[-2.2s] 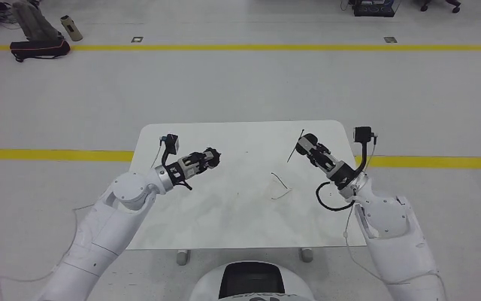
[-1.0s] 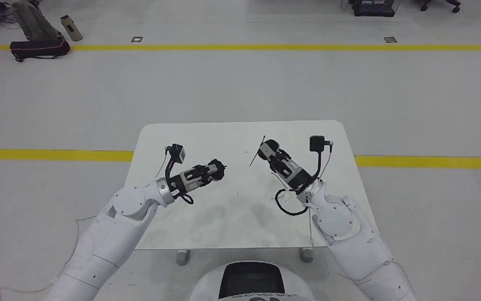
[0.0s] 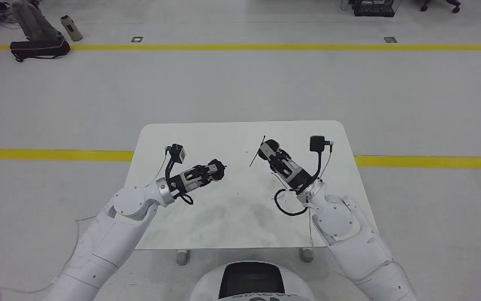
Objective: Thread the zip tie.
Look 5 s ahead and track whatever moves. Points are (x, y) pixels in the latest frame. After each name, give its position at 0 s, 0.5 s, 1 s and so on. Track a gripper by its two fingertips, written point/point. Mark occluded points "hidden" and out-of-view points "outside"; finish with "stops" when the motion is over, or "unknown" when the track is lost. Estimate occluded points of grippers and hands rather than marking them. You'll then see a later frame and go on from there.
black zip tie: (258, 151) (258, 151) (258, 151) (258, 151) (258, 151) (255, 151) (245, 150) stops
small black zip tie head: (225, 166) (230, 175) (230, 171) (230, 168) stops
robot's left gripper: (223, 165)/(223, 165) (228, 174)/(228, 174) (230, 172)/(230, 172) (228, 167)/(228, 167) stops
robot's right gripper: (261, 144)/(261, 144) (261, 144)/(261, 144) (261, 144)/(261, 144) (261, 144)/(261, 144) (261, 144)/(261, 144) (260, 144)/(260, 143) (247, 142)/(247, 142) stops

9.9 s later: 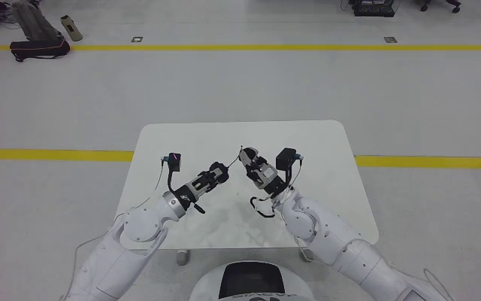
small black zip tie head: (228, 167) (228, 167) (228, 167) (228, 167) (228, 167) (228, 167) (228, 166) (228, 166) (232, 165) (239, 164) (244, 160)
robot's left gripper: (226, 167)/(226, 167) (226, 167)/(226, 167) (226, 167)/(226, 167) (226, 167)/(226, 167) (226, 167)/(226, 167) (226, 167)/(226, 167) (226, 166)/(226, 166) (227, 166)/(227, 166) (229, 164)/(229, 164) (235, 164)/(235, 164) (242, 158)/(242, 158)
robot's right gripper: (240, 151)/(240, 151) (237, 151)/(237, 151) (234, 153)/(235, 153) (233, 155)/(234, 155) (232, 157)/(232, 156) (234, 163)/(251, 149) (239, 162)/(257, 150) (260, 154)/(258, 164) (272, 148)/(262, 165) (285, 153)/(260, 178) (285, 151)/(258, 179)

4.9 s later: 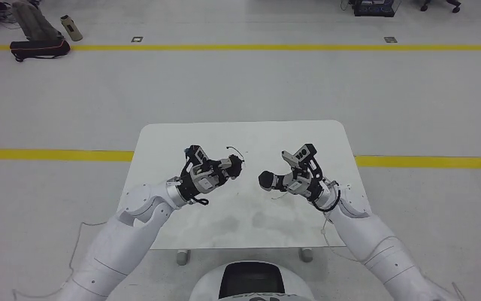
small black zip tie head: (243, 161) (246, 157) (246, 156) stops
robot's left gripper: (241, 160)/(240, 160) (243, 156)/(242, 155) (244, 155)/(244, 155) stops
robot's right gripper: (285, 152)/(259, 180) (285, 149)/(257, 175) (290, 149)/(254, 177) (292, 144)/(255, 173) (291, 142)/(254, 171) (290, 139)/(254, 167) (283, 140)/(249, 170) (278, 144)/(251, 167) (265, 148)/(250, 162) (261, 150)/(249, 161) (257, 153)/(251, 159)

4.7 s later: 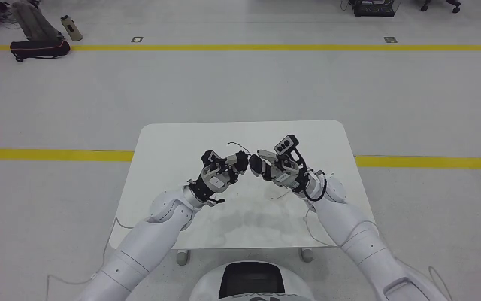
black zip tie: (243, 147) (243, 148) (243, 148) (245, 150) (247, 151) (249, 153) (250, 155) (252, 156) (253, 158) (255, 161) (256, 163)
robot's right gripper: (260, 151)/(249, 161) (256, 154)/(252, 158) (255, 155)/(253, 157) (253, 157)/(253, 158) (254, 159)/(254, 159) (255, 160)/(255, 160) (257, 161)/(257, 161) (258, 162)/(258, 163) (259, 164)/(258, 164) (260, 166)/(260, 166) (260, 168)/(260, 168)

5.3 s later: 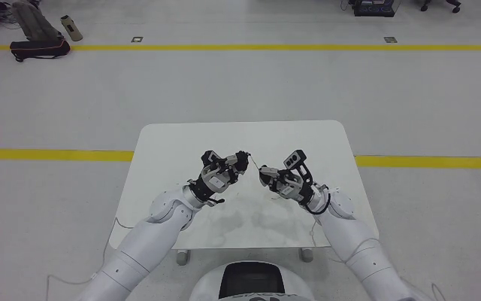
black zip tie: (256, 165) (255, 169) (252, 168) (249, 167) (246, 164) (242, 161) (234, 154) (227, 150) stops
small black zip tie head: (250, 154) (250, 155) (250, 155) (250, 154) (248, 152) (244, 149) (235, 140) (228, 136) stops
robot's left gripper: (247, 155)/(247, 154) (247, 155)/(247, 154) (247, 155)/(247, 154) (247, 155)/(247, 154) (244, 152)/(244, 152) (243, 150)/(243, 150) (234, 142)/(234, 142) (226, 138)/(226, 138) stops
robot's right gripper: (259, 169)/(259, 169) (257, 173)/(257, 173) (256, 174)/(256, 175) (267, 167)/(263, 173) (283, 158)/(271, 174) (283, 157)/(275, 170) (295, 150)/(287, 160) (305, 144)/(297, 154) (310, 144)/(301, 153) stops

